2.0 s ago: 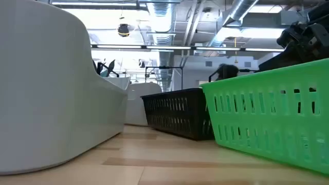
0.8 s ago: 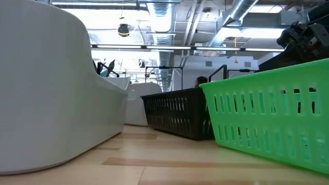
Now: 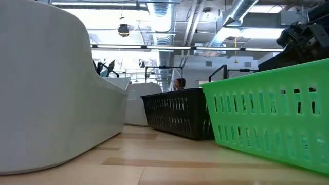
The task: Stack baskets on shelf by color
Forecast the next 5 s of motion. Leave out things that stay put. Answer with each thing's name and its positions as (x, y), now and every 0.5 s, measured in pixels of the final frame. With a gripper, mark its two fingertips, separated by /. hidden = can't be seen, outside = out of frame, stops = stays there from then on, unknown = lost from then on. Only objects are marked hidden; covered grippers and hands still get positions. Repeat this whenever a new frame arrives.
white plastic basket: (148, 105) (148, 105) (148, 105) (148, 105) (148, 105) (148, 105) (148, 105) (148, 105) (152, 105) (155, 94) (159, 84)
robot's left gripper: (62, 25)/(35, 8) (66, 26)/(43, 9) (74, 2)/outside outside outside outside outside outside outside outside outside
robot's right gripper: (258, 70)/(253, 77) (258, 70)/(253, 77) (253, 57)/(250, 67) (244, 22)/(243, 32) (208, 4)/(213, 13) (176, 48)/(183, 54) (175, 83)/(182, 88) (176, 98)/(183, 100) (182, 101)/(182, 101) (174, 85)/(174, 85) (168, 60)/(168, 60)

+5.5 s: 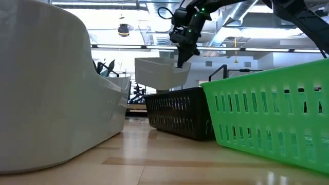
white plastic basket: (162, 73) (161, 80) (162, 87) (161, 91) (161, 91) (161, 91) (161, 91) (161, 91) (153, 92) (144, 91) (142, 91)
robot's right gripper: (178, 66)/(178, 66) (176, 70)/(176, 71) (176, 76)/(177, 77) (172, 70)/(178, 72) (189, 76)/(190, 77) (189, 91)/(190, 91) (162, 80)/(163, 80) (188, 88)/(188, 88) (173, 94)/(174, 94) (161, 82)/(162, 82) (173, 95)/(174, 95)

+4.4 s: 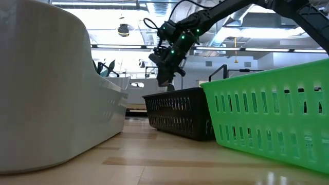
white plastic basket: (144, 91) (144, 91) (137, 91) (129, 91) (126, 91) stops
robot's right gripper: (156, 84)/(157, 84) (176, 91)/(176, 91) (157, 96)/(157, 96) (152, 84)/(152, 85) (218, 42)/(221, 43) outside outside outside outside outside outside

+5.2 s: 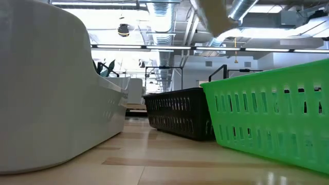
white plastic basket: (126, 91) (126, 91) (126, 91) (128, 91) (134, 91) (136, 91) (138, 91) (140, 91) (142, 91) (145, 91) (146, 91)
white plastic basket: (214, 11) (167, 32) (137, 53) (135, 63) (137, 66) (137, 72) (139, 75) (141, 76) (144, 76) (145, 82) (146, 85)
robot's right gripper: outside (152, 33)/(152, 33) (135, 51)/(135, 51) (134, 63)/(134, 63) (136, 65)/(137, 65) (139, 67)/(141, 67) (139, 68)/(141, 67) (143, 69)/(143, 68) (146, 70)/(146, 70) (147, 71)/(147, 69) (141, 56)/(144, 55)

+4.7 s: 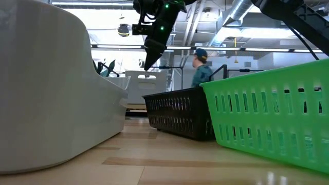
white plastic basket: (54, 90) (54, 90) (54, 90) (54, 90) (54, 90) (54, 90) (54, 90) (57, 91) (71, 54) (152, 1) (146, 10)
black slotted basket: (187, 114) (187, 114) (187, 114) (187, 114) (187, 114) (187, 114) (187, 114) (187, 114) (203, 114) stops
robot's right gripper: (145, 69)/(146, 67) (139, 49)/(143, 52) (144, 34)/(149, 44) outside outside outside outside (8, 59)/(43, 74) outside outside (156, 9)/(156, 9)

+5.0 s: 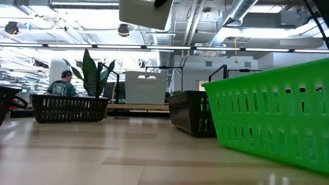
white plastic basket: (146, 91) (146, 91) (146, 91) (146, 91) (146, 91) (146, 91) (146, 91) (146, 91) (146, 91) (140, 92) (132, 92)
white plastic basket: (147, 85) (147, 85) (147, 85) (147, 85) (147, 85) (147, 85) (147, 85) (147, 85) (147, 85) (140, 86) (132, 86)
white plastic basket: (146, 10) (146, 32) (146, 53) (148, 60) (150, 62) (149, 62) (146, 62) (146, 70) (146, 78) (140, 80) (132, 80)
robot's right gripper: (156, 9)/(156, 9) (159, 44)/(159, 44) (154, 57)/(154, 57) (163, 61)/(163, 61) (160, 59)/(160, 59) (160, 59)/(160, 59) (155, 56)/(154, 56) (156, 64)/(155, 64) (157, 53)/(157, 53) (171, 77)/(173, 78) (149, 80)/(150, 80)

